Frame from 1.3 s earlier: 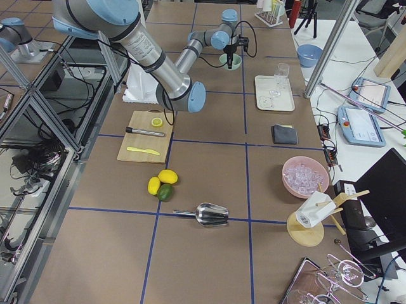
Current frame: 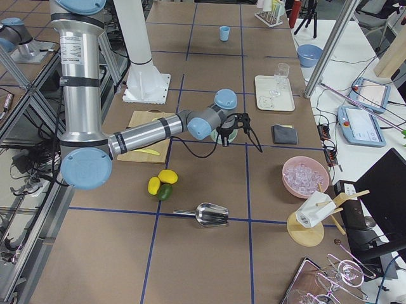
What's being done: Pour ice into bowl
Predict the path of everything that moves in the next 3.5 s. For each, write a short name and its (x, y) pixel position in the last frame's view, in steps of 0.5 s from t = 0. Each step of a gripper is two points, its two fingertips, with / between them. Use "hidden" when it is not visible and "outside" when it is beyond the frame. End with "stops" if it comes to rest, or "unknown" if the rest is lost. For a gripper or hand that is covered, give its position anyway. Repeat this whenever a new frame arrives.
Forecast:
light green bowl: (224, 134) (219, 155) (219, 161) (219, 163) hidden hidden hidden hidden
robot's right gripper: (224, 142)/(225, 143) (218, 164)/(218, 164) (218, 169)/(218, 170) (222, 164)/(223, 175) (229, 178)/(233, 197) (223, 197)/(225, 219) (211, 202)/(211, 225) (213, 201)/(213, 224)

